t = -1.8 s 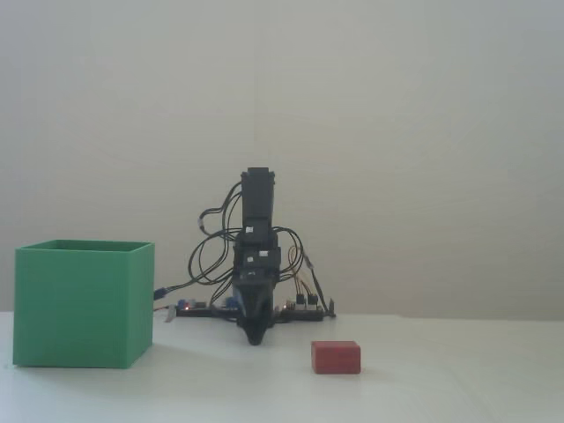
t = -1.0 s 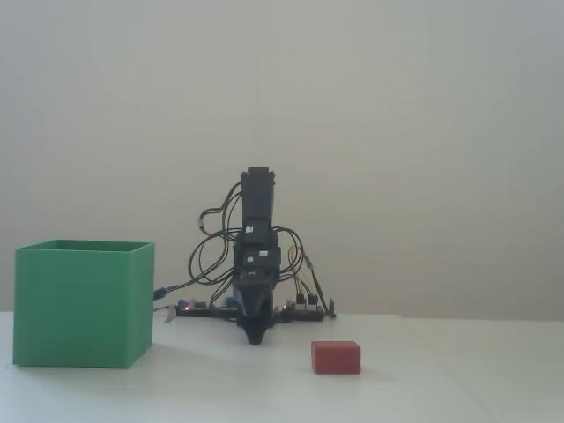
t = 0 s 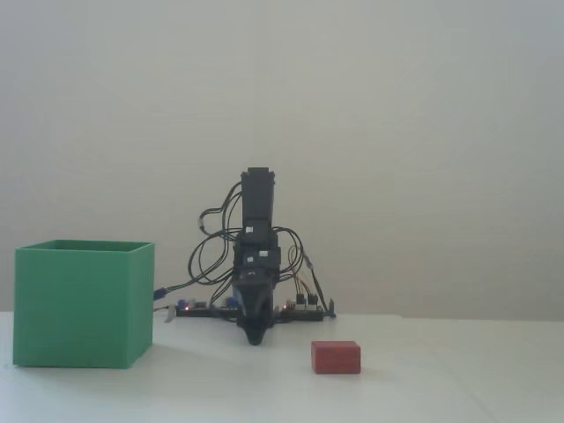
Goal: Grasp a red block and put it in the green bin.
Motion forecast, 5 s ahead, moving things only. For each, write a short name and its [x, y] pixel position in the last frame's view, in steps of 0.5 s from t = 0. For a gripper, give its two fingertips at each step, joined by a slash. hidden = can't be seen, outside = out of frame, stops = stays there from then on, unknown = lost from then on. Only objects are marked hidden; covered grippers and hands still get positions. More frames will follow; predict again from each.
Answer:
black robot gripper: [255, 342]/[255, 339] [254, 342]/[254, 340] [253, 341]/[254, 338] [283, 315]/[271, 315] [305, 292]/[289, 293] [312, 290]/[304, 288] [331, 308]/[325, 305] [359, 324]/[350, 320] [328, 341]/[323, 336] [339, 351]/[332, 344] [349, 360]/[339, 352]

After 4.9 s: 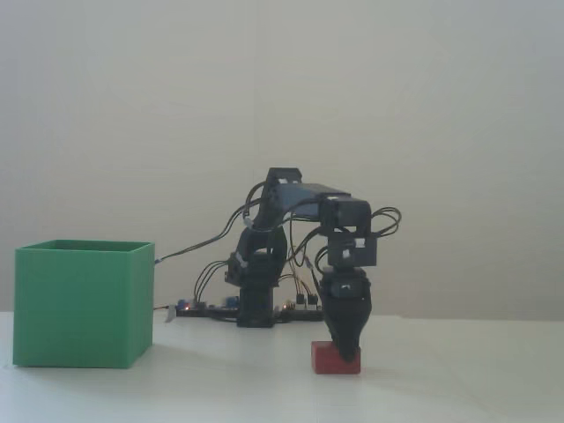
red block: [336, 357] [337, 358] [338, 355] [327, 311] [256, 192] [190, 187] [139, 186] [110, 193] [82, 200] hidden hidden
black robot gripper: [349, 359]/[339, 351] [349, 364]/[340, 356] [351, 363]/[340, 356] [338, 314]/[328, 313] [263, 182]/[262, 203] [193, 176]/[199, 202] [139, 176]/[151, 205] [108, 184]/[122, 212] [78, 191]/[94, 219] [70, 191]/[86, 218] [78, 192]/[92, 220]

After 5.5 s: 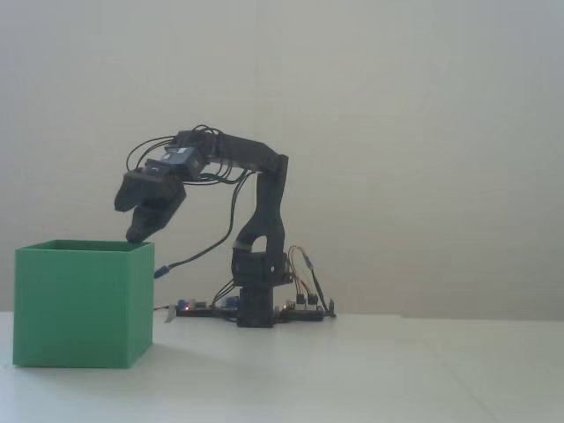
black robot gripper: [120, 208]/[133, 240] [206, 305]/[211, 303] [230, 341]/[232, 338] [248, 342]/[248, 339] [252, 342]/[252, 339] stops

